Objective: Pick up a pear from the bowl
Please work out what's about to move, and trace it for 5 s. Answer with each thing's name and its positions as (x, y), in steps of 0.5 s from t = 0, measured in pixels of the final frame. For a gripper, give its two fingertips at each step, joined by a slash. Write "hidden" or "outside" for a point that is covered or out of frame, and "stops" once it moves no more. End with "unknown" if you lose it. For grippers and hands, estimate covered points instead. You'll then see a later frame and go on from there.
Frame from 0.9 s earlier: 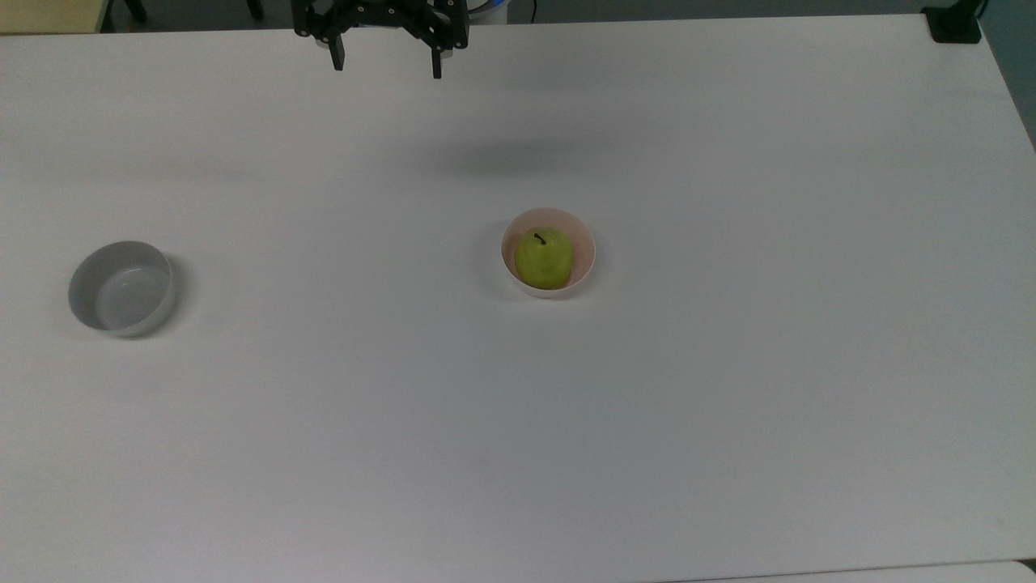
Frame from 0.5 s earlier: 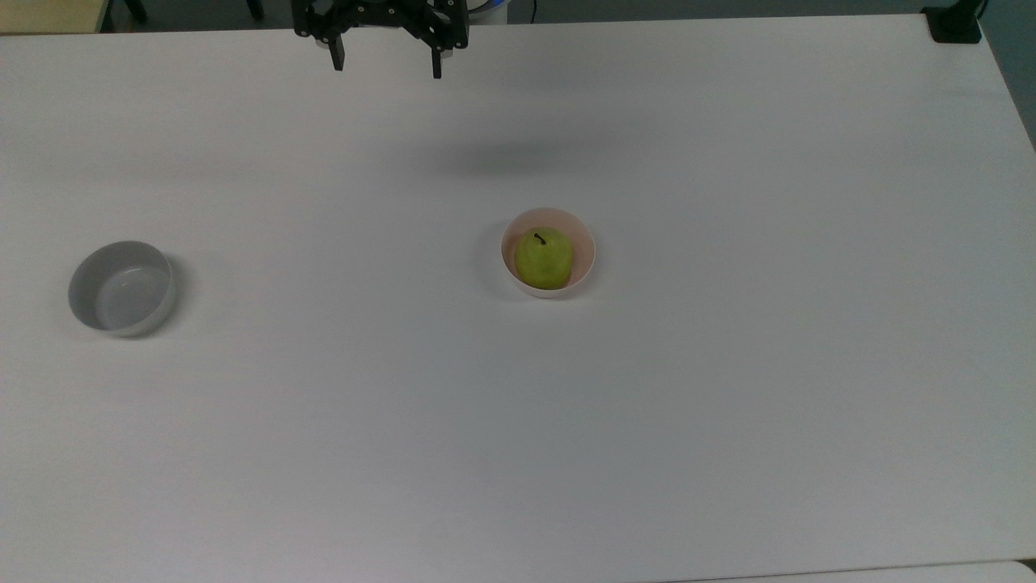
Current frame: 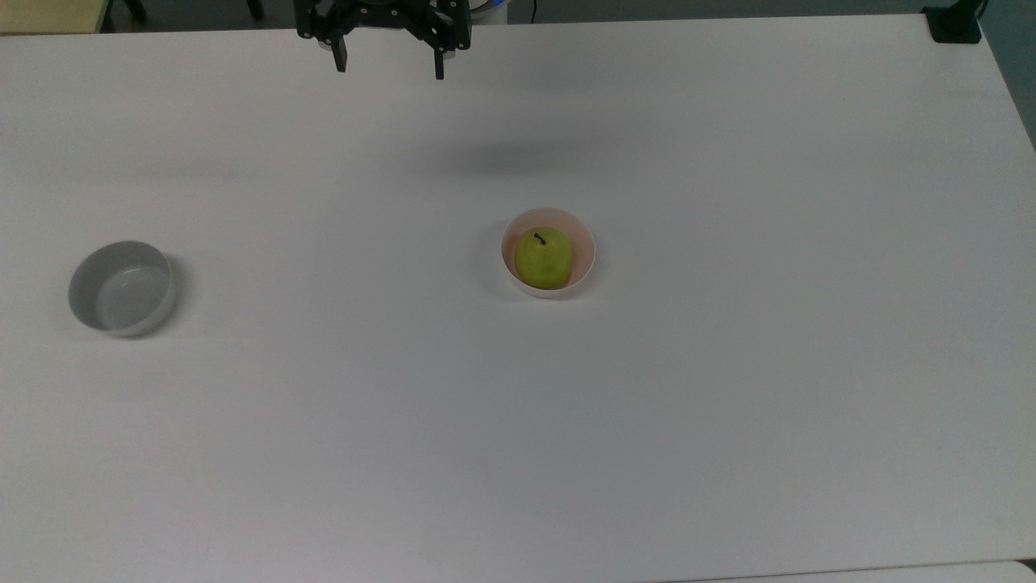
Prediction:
green pear: (544, 258) (544, 258) (544, 258) (544, 258) (544, 258) (544, 258) (544, 258) (545, 258) (547, 258) (539, 241) (487, 198)
black robot gripper: (342, 71)/(440, 79) (399, 98)/(494, 99) (467, 168)/(553, 161) (490, 214)/(569, 204) (502, 241)/(578, 230) (507, 251)/(580, 240) (510, 258)/(580, 248) (517, 262)/(578, 251) (520, 262)/(578, 253) (511, 244)/(572, 234) (454, 201)/(521, 191)

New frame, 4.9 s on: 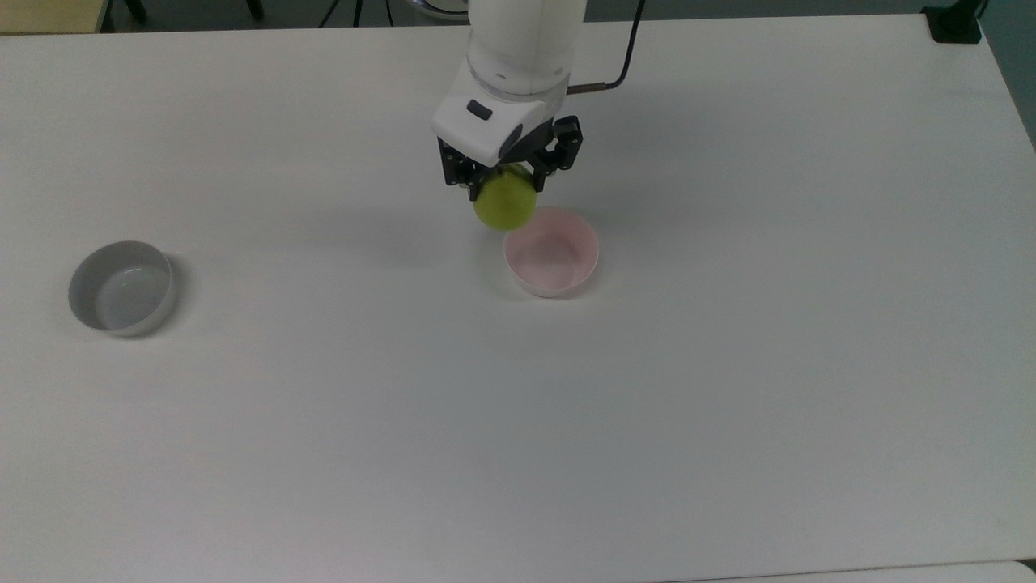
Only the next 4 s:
green pear: (505, 198) (391, 198) (363, 211) (373, 253) (378, 278) stops
black robot gripper: (473, 201)/(539, 191) (356, 200)/(425, 194) (327, 211)/(397, 207) (339, 254)/(404, 249) (346, 280)/(407, 273) (339, 282)/(414, 276) (326, 253)/(411, 250) (345, 172)/(438, 173) (361, 77)/(460, 78)

